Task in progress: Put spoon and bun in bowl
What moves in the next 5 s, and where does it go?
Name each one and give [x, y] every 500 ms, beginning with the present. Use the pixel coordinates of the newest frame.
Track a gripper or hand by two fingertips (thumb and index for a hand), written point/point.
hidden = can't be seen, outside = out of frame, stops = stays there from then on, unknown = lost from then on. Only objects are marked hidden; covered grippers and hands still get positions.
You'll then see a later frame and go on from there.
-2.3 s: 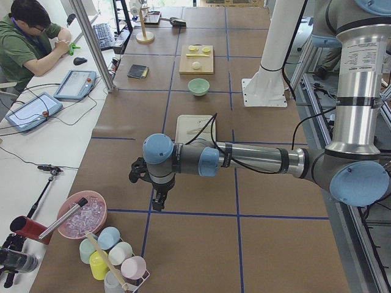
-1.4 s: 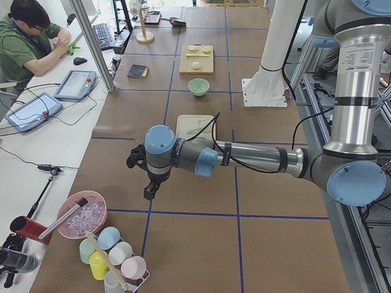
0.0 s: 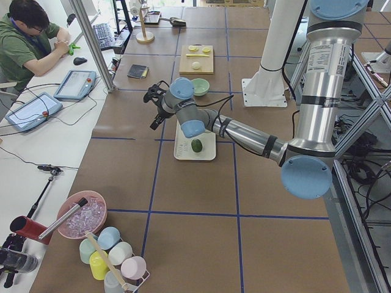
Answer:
white spoon: hidden hidden [201, 129] [201, 129] [201, 129] [201, 129] [201, 129] [201, 129] [201, 122] [199, 104] [195, 93]
robot's left gripper: [154, 127]/[164, 114] [176, 130]/[180, 117] [191, 129]/[190, 118] [193, 132]/[192, 122] [193, 135]/[192, 127] [193, 135]/[192, 127] [194, 135]/[193, 127] [194, 132]/[194, 130] [194, 128]/[193, 126] [191, 109]/[191, 107] [188, 93]/[188, 91]

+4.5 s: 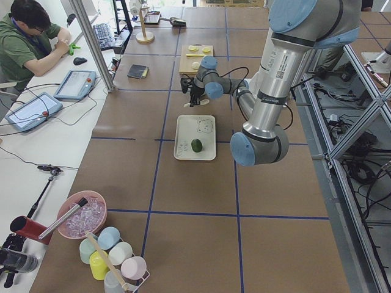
white spoon: [199, 103] [195, 93] stops
robot's left gripper: [191, 107]/[191, 105] [188, 93]/[187, 91] [190, 90]/[189, 88] [191, 94]/[189, 84] [170, 102]/[177, 92] [138, 140]/[152, 129] [138, 200]/[150, 182] [153, 208]/[161, 188] stops
robot's right gripper: [185, 4]/outside [185, 4]/outside [185, 5]/outside [185, 4]/outside [184, 5]/[181, 0] [183, 13]/[180, 9] [182, 29]/[180, 24] [190, 50]/[188, 43] [197, 63]/[195, 56] [198, 67]/[197, 60] [197, 67]/[197, 64]

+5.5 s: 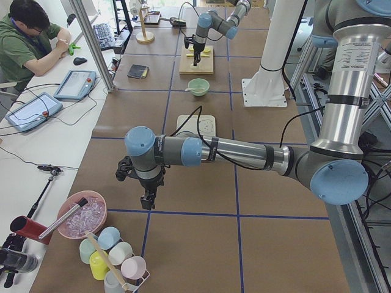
white round bun: [196, 65] [193, 68] [194, 74] [196, 80] [198, 86] stops
hand on the left: [64, 41]/[68, 43] [64, 41]/[69, 44] [64, 42]/[69, 44] [64, 42]/[69, 45] [64, 43]/[69, 46] [64, 43]/[69, 46] [66, 43]/[71, 46] [70, 45]/[75, 47] [73, 47]/[80, 48] stops
hand on the right: [62, 40]/[67, 42] [62, 40]/[67, 42] [62, 40]/[67, 42] [62, 40]/[67, 42] [62, 40]/[67, 43] [62, 40]/[67, 43] [62, 41]/[65, 44] [60, 43]/[59, 47] [57, 46]/[54, 51] outside outside
robot's left gripper: [152, 206]/[161, 186] [152, 206]/[161, 185] [152, 205]/[161, 185] [152, 202]/[161, 182] [153, 203]/[162, 182] [156, 207]/[164, 186] [161, 207]/[168, 186] stops
robot's right gripper: [196, 66]/[196, 66] [193, 69]/[193, 69] [195, 80]/[195, 79] [198, 82]/[198, 78] [189, 66]/[188, 58] [172, 25]/[168, 19] [179, 7]/[174, 2] [187, 2]/outside [192, 3]/outside stops

